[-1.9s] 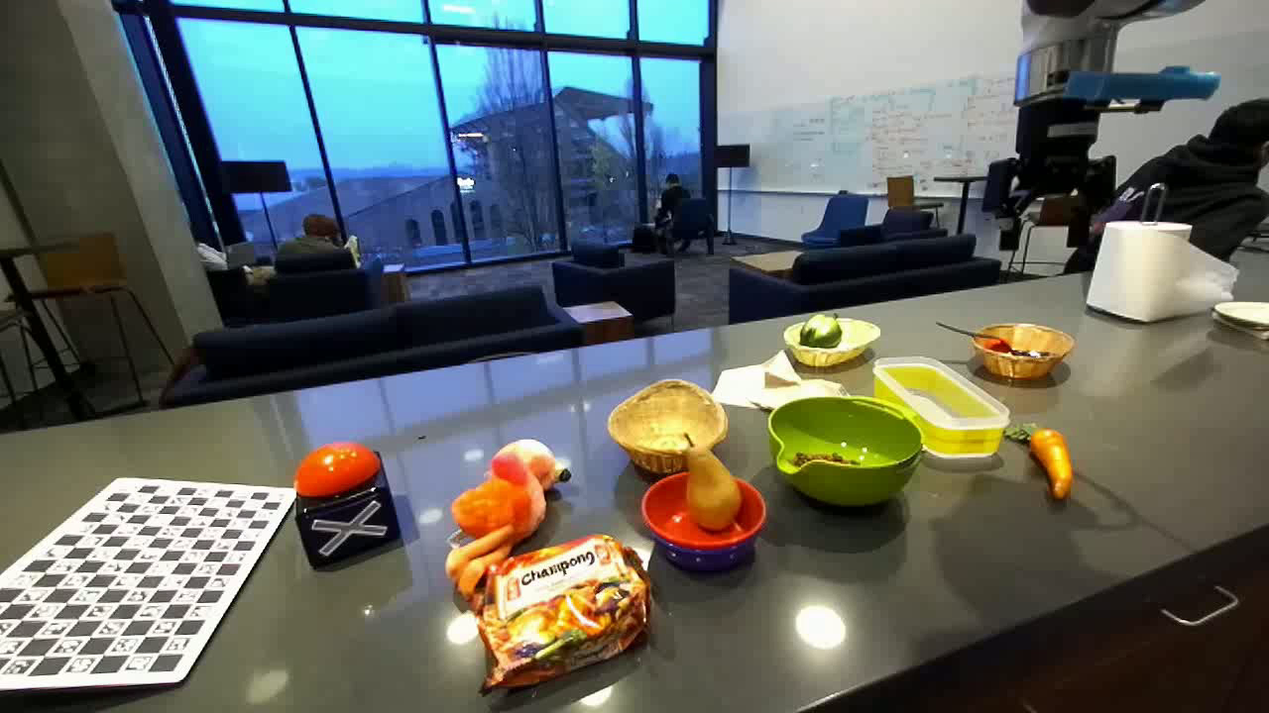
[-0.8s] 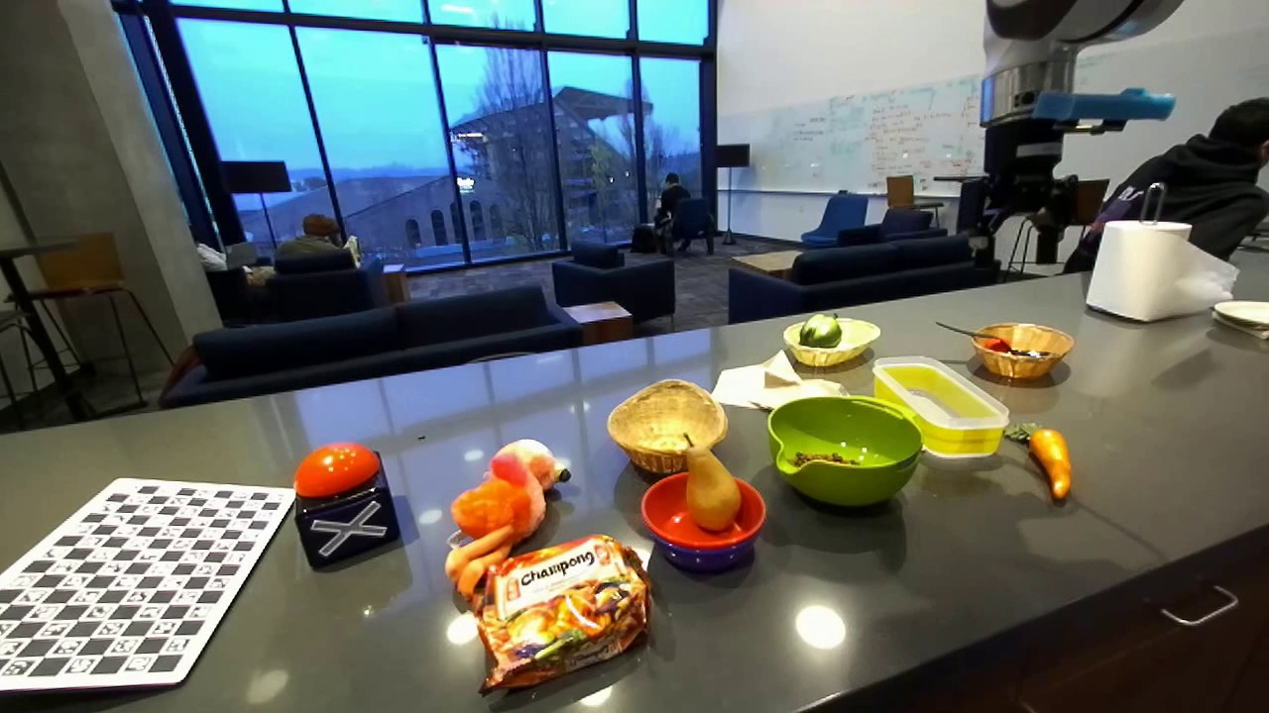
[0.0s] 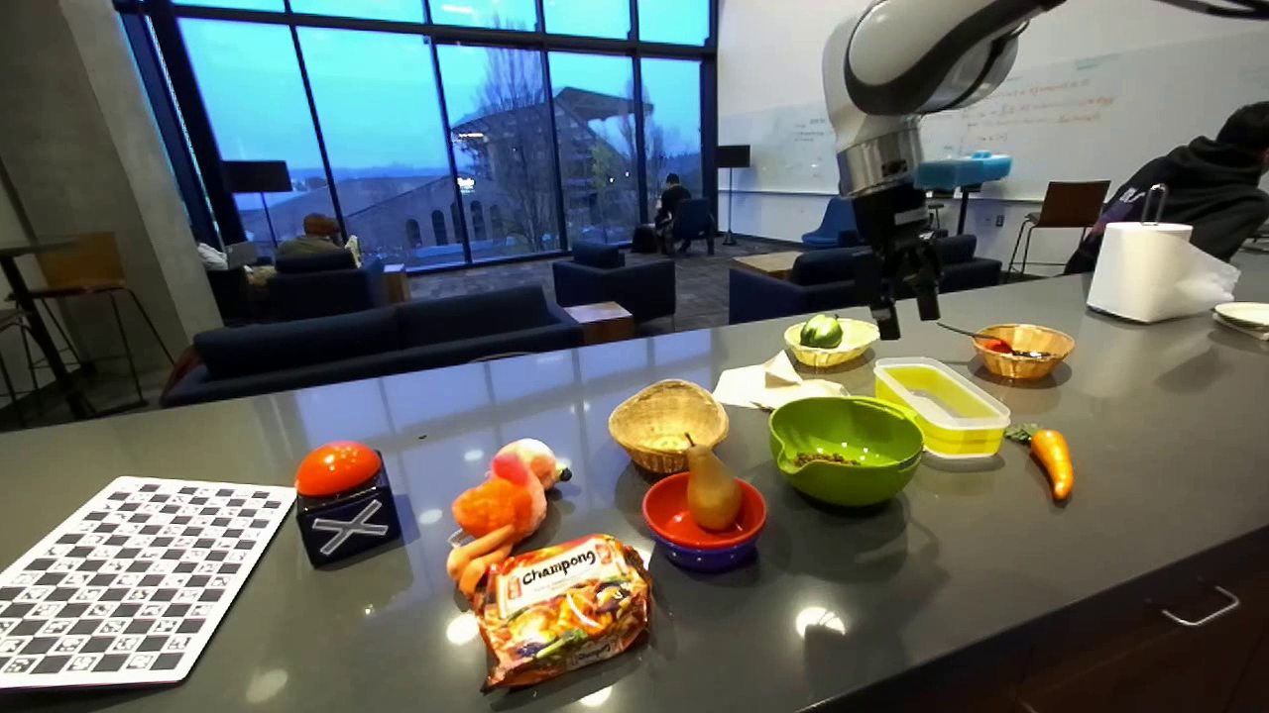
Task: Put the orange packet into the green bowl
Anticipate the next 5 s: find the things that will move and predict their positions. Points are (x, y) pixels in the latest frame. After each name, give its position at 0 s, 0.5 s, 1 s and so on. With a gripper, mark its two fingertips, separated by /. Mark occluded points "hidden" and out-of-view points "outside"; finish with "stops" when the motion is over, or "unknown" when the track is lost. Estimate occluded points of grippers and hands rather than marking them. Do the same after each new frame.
gripper: (929, 321)/(893, 338) (891, 325)/(868, 353) (838, 342)/(838, 372) (824, 354)/(848, 385) (828, 345)/(856, 376) (814, 355)/(842, 388) (742, 378)/(770, 415) (670, 380)/(702, 420) (609, 401)/(649, 442) (586, 455)/(629, 491) (585, 472)/(626, 505)

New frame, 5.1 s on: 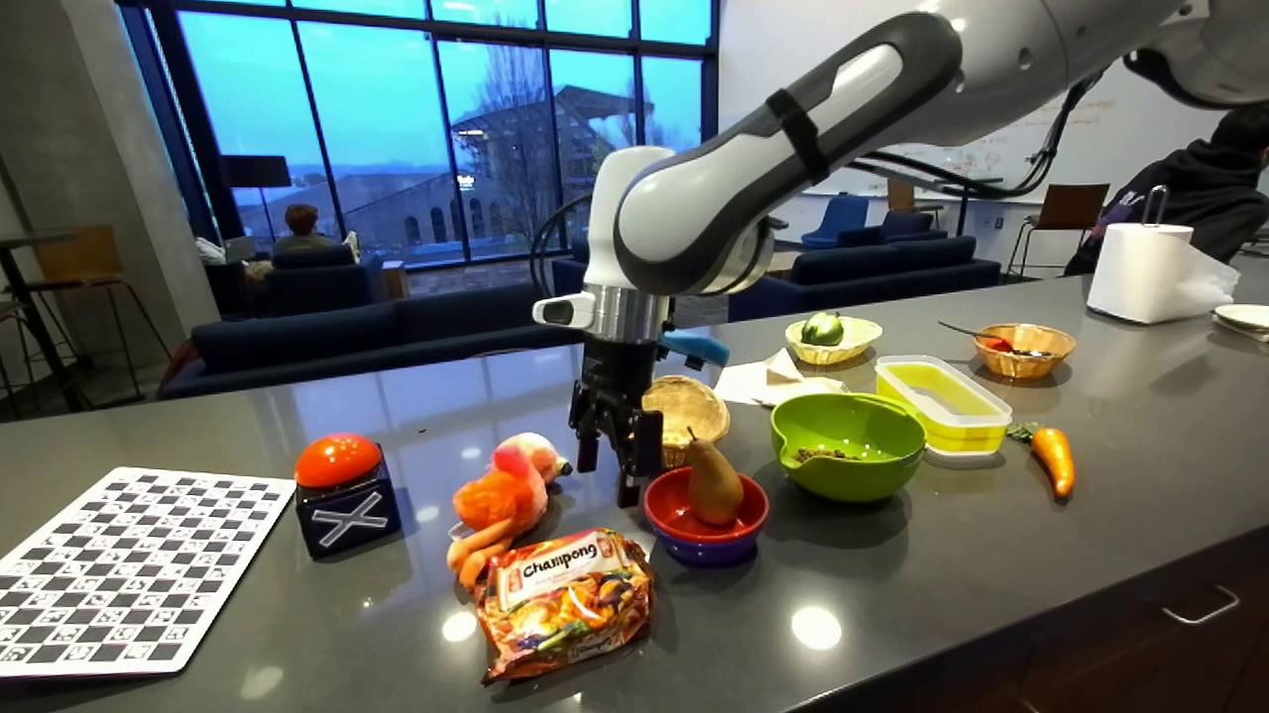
orange noodle packet: (563, 610) (563, 610) (563, 610) (563, 610) (563, 609) (556, 606) (546, 605) (547, 601) (535, 598) (525, 576) (510, 513)
gripper: (586, 473)/(625, 505) (586, 478)/(617, 507) (586, 489)/(610, 515) (591, 512)/(614, 537) (596, 538)/(619, 563) (588, 544)/(605, 564) (579, 546)/(588, 556) (577, 544)/(580, 547) (572, 541)/(573, 542) (562, 516)/(563, 517) (549, 457)/(550, 458)

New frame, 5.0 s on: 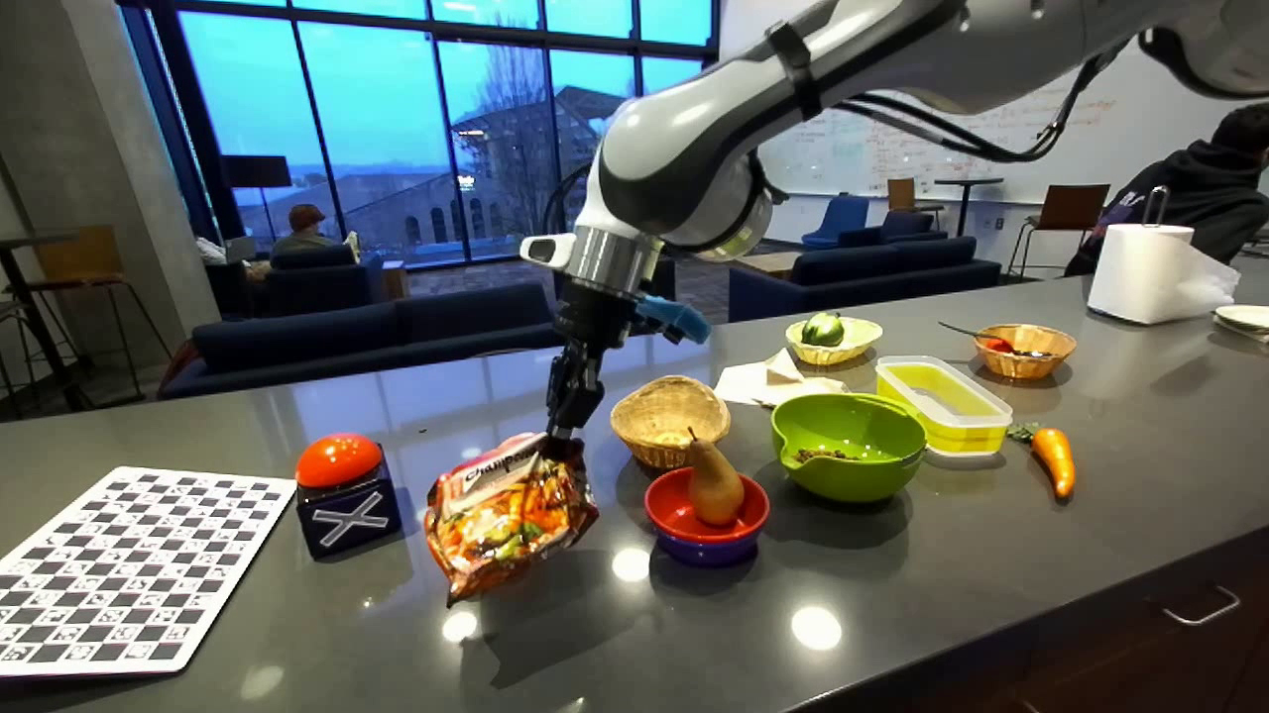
orange noodle packet: (510, 513) (522, 429) (541, 353) (597, 326) (649, 306) (675, 308) (692, 317) (707, 325) (702, 325) (704, 328) (735, 346)
gripper: (549, 457)/(550, 458) (549, 353)/(549, 355) (588, 317)/(588, 319) (645, 297)/(645, 298) (697, 277)/(696, 278) (745, 295)/(743, 296) (766, 301)/(764, 302) (759, 308)/(758, 309) (753, 305)/(751, 306) (753, 311)/(751, 312) (786, 329)/(784, 329)

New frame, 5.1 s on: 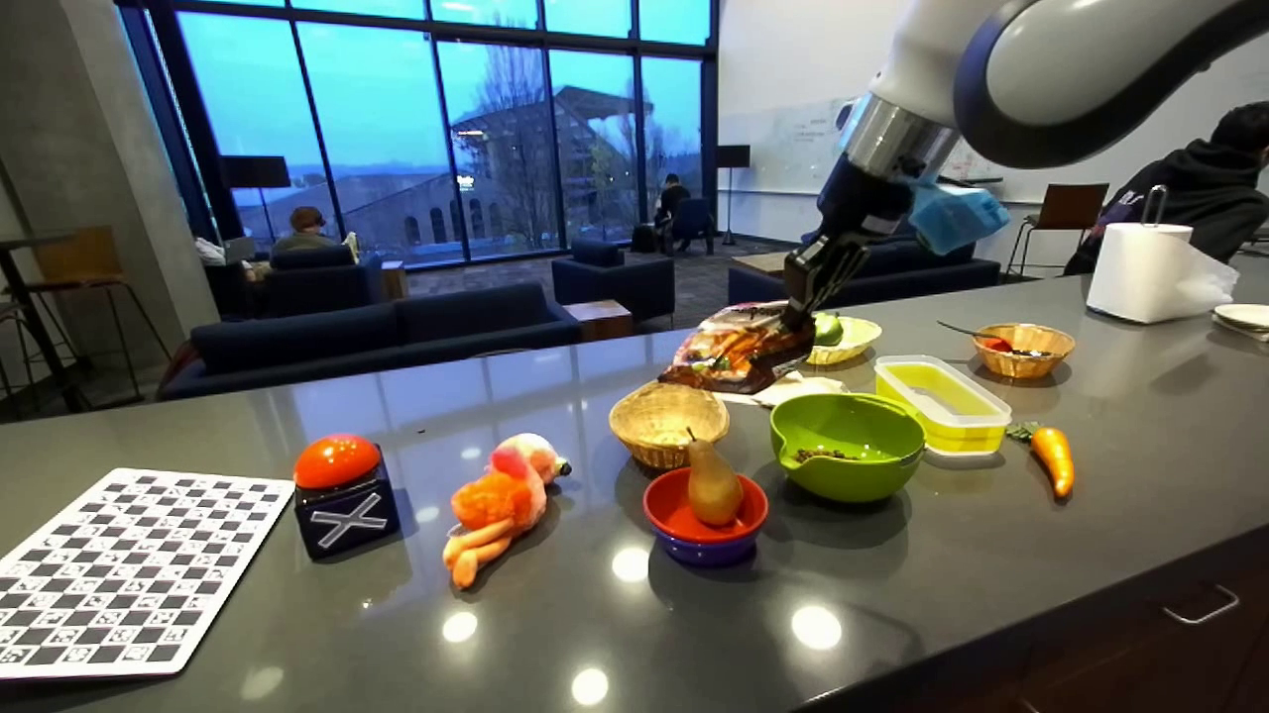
orange noodle packet: (740, 349) (797, 323) (859, 345) (872, 385) (866, 408) (860, 413) (856, 422) (855, 431) stops
gripper: (791, 327)/(789, 327) (848, 301)/(846, 301) (910, 327)/(907, 327) (921, 367)/(918, 367) (914, 387)/(911, 387) (906, 392)/(903, 391) (898, 400)/(895, 400) (896, 413)/(893, 412) (897, 416)/(894, 415) (903, 415)/(889, 413) (921, 410)/(871, 402)

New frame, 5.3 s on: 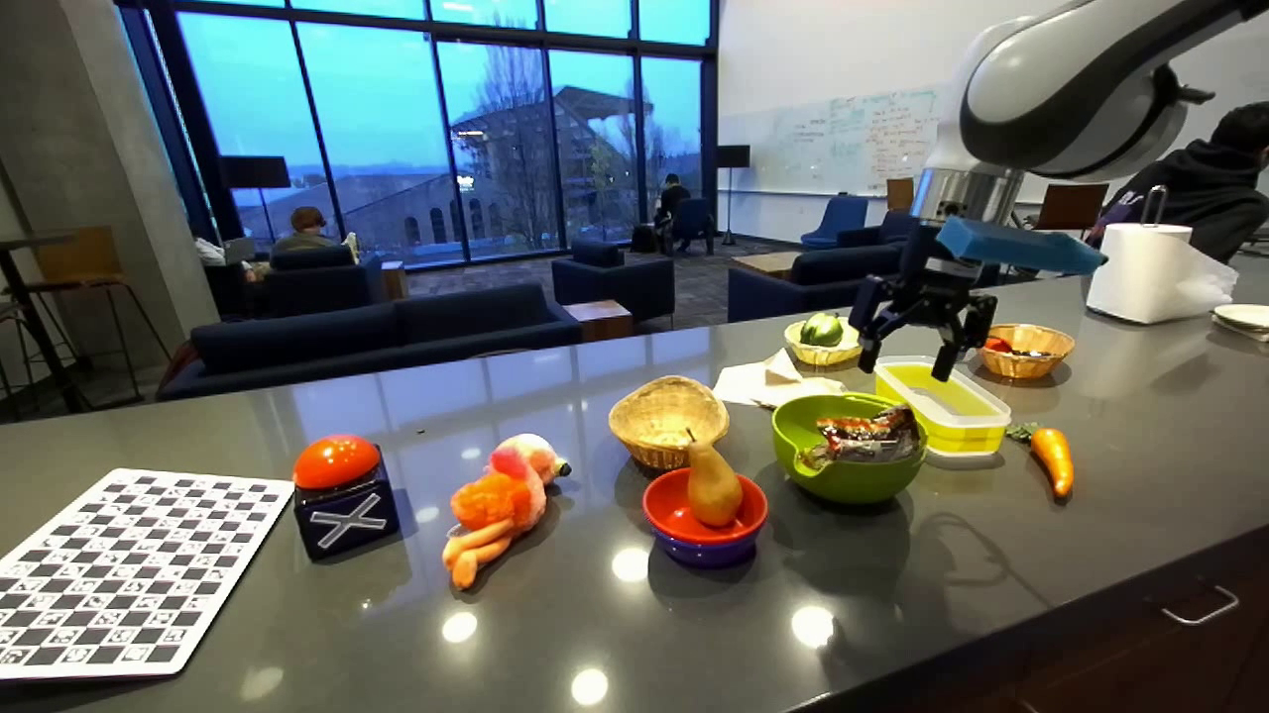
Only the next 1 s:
gripper: (934, 381)/(867, 373) (991, 324)/(918, 330) (1079, 303)/(995, 318)

